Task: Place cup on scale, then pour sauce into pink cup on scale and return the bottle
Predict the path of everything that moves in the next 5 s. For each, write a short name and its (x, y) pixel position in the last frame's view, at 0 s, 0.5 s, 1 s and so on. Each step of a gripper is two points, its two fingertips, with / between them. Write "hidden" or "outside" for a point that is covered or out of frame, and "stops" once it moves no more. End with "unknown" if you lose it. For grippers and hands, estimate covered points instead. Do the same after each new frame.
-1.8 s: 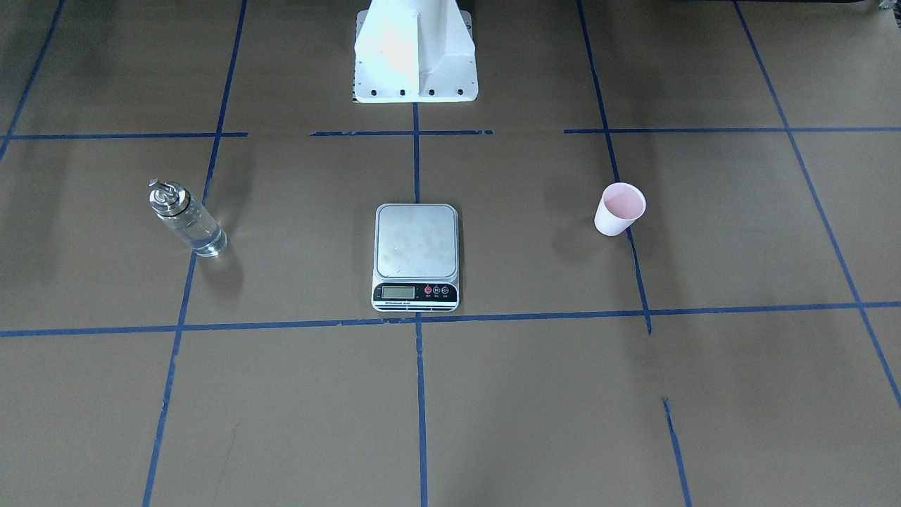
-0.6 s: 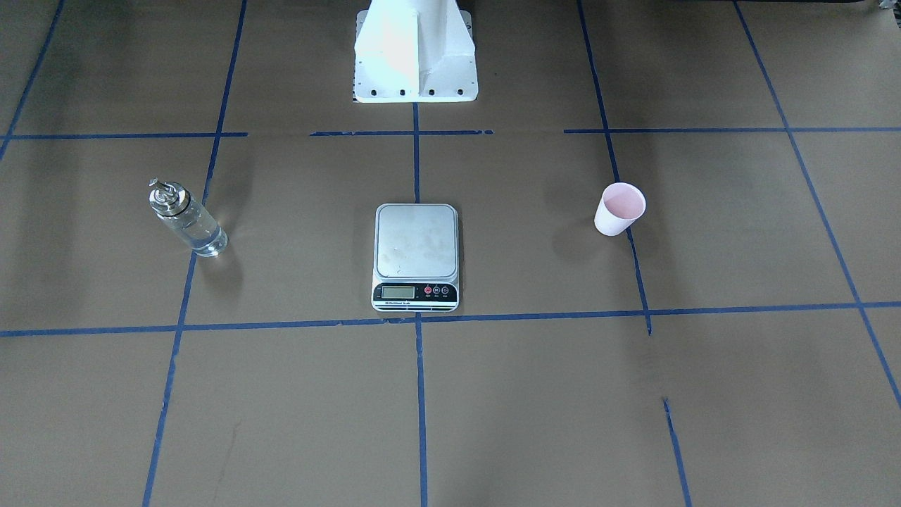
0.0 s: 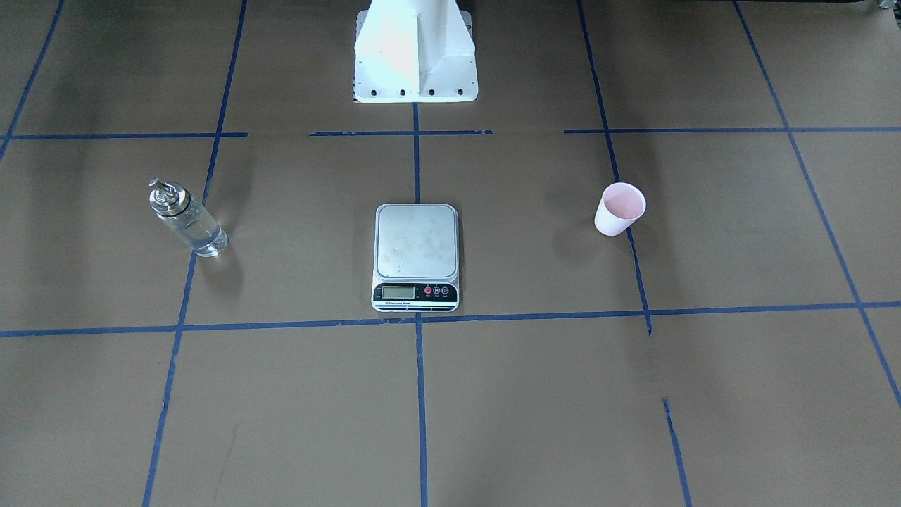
pink cup: (619, 208) (619, 208) (619, 208) (619, 208) (619, 208) (619, 208) (617, 207) (599, 200) (516, 210) (433, 220) (406, 224)
right gripper: outside outside (791, 188)/(849, 216) (718, 195)/(760, 210) (653, 202)/(680, 204) (641, 203)/(654, 204) (639, 201)/(645, 203) (621, 194)/(626, 196) (537, 204)/(543, 205) (453, 213)/(459, 215) (423, 217)/(436, 217)

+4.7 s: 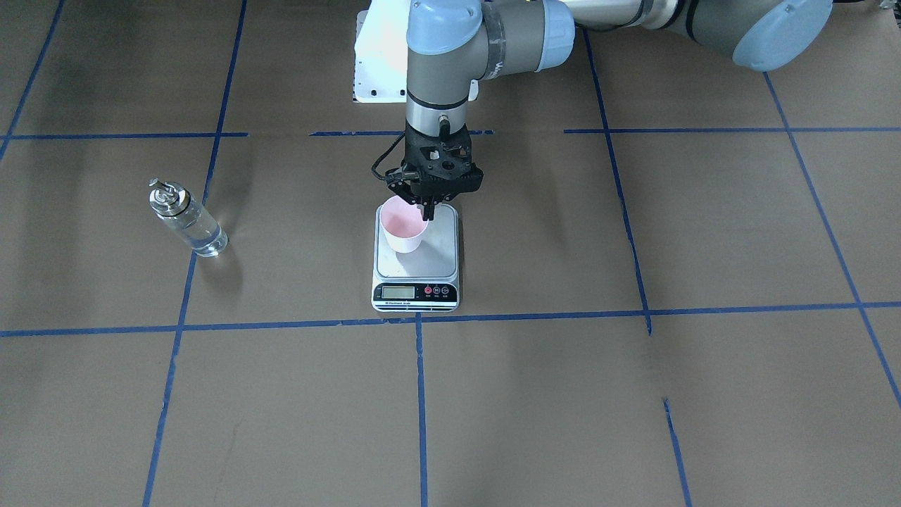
left gripper: outside outside outside outside outside outside outside (146, 156)/(207, 150) (156, 178)/(217, 174) (161, 184)/(222, 181) (163, 191)/(224, 189)
right gripper: (424, 217)/(429, 218) (422, 217)/(440, 217) (420, 217)/(450, 216) (418, 217)/(460, 214) (523, 192)/(581, 200) (647, 175)/(704, 192) (803, 177)/(827, 199) (895, 177)/(900, 202) (891, 175)/(900, 202) outside outside

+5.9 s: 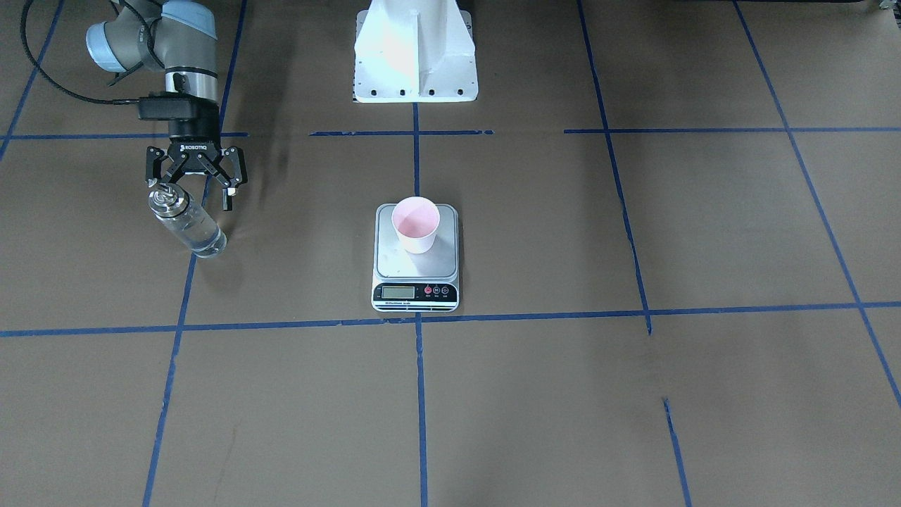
clear glass bottle with metal spout: (189, 220) (189, 220) (189, 220) (189, 220) (189, 218) (189, 217) (193, 212) (200, 205) (207, 202) (215, 208) (224, 214)
left gripper: (165, 210)/(228, 208) (162, 212)/(225, 211) (159, 214)/(222, 214) (155, 220)/(216, 220) (159, 220)/(214, 220) (162, 221)/(213, 221) (168, 217)/(218, 216) (173, 211)/(226, 210) (180, 209)/(233, 208) (188, 214)/(242, 214) (197, 219)/(250, 221)

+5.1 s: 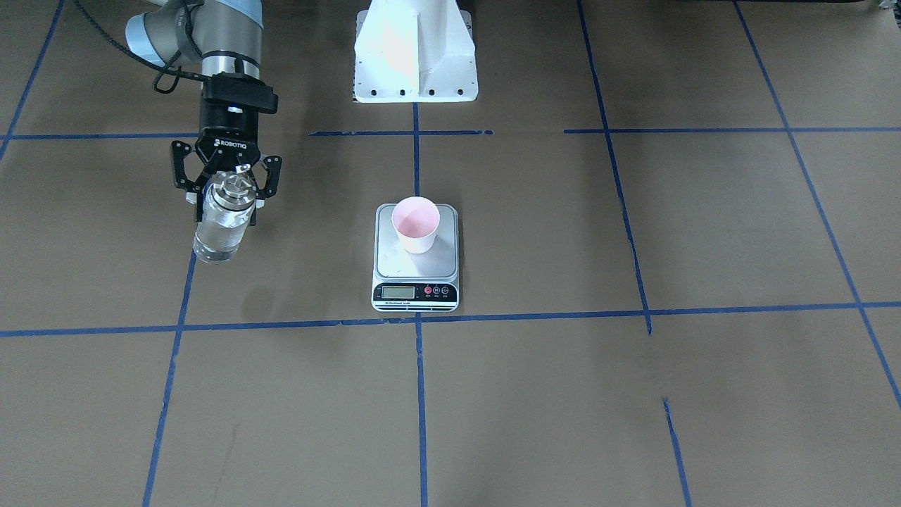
clear glass bottle with metal spout: (225, 215) (242, 223) (259, 230) (276, 238) (290, 243) (296, 238) (301, 234) (305, 230) stops
left gripper: (198, 220)/(252, 223) (219, 223)/(268, 229) (239, 225)/(285, 236) (258, 230)/(300, 242) (275, 236)/(314, 246) (288, 230)/(322, 241) (296, 225)/(327, 236) (303, 220)/(332, 232) (309, 215)/(337, 228) stops

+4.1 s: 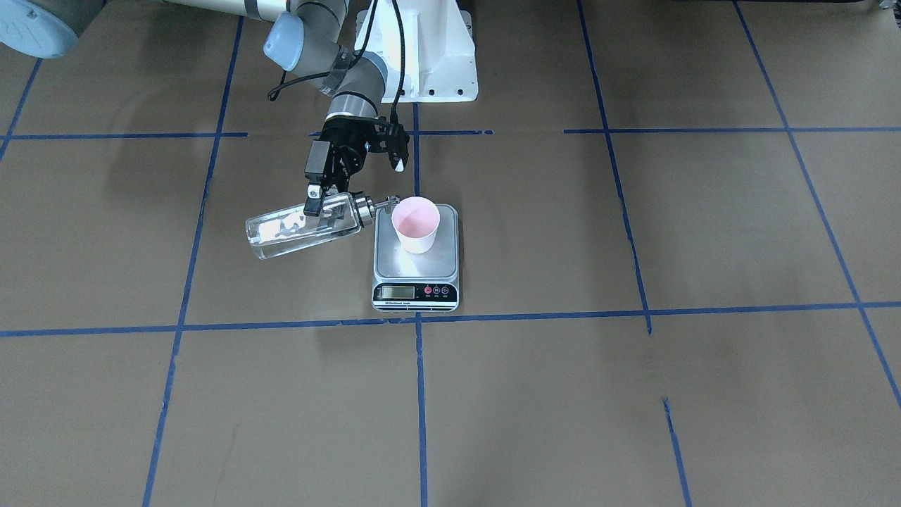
clear glass bottle with metal spout: (311, 225) (310, 226) (308, 227) (307, 227) (307, 227) (308, 227) (308, 227) (310, 225) (315, 220) (319, 216) (330, 197)
left gripper: (311, 214)/(338, 227) (310, 214)/(337, 227) (310, 214)/(336, 227) (310, 214)/(336, 227) (310, 214)/(336, 227) (310, 214)/(336, 227) (310, 214)/(336, 227) (311, 214)/(338, 227) (310, 210)/(342, 225) (309, 206)/(345, 224) (313, 192)/(356, 206)

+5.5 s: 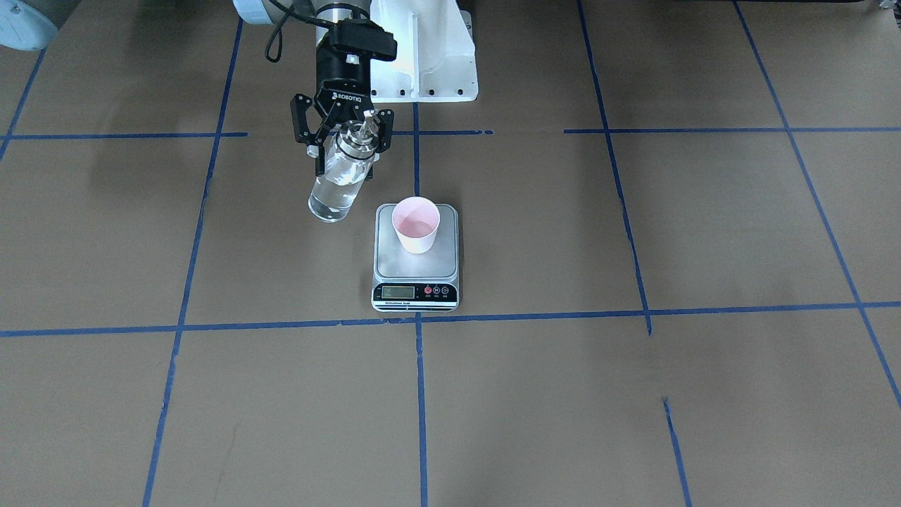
clear glass bottle with metal spout: (345, 170) (299, 183) (254, 196) (208, 208) (196, 213) (190, 218) stops
left gripper: (320, 173)/(370, 177) (275, 186)/(325, 190) (230, 199)/(279, 202) (186, 212)/(233, 214) (171, 218)/(219, 219) (165, 222)/(213, 223) (164, 225)/(213, 227) (164, 228)/(213, 229) (164, 229)/(214, 230) (161, 225)/(218, 228) (159, 223)/(221, 225)

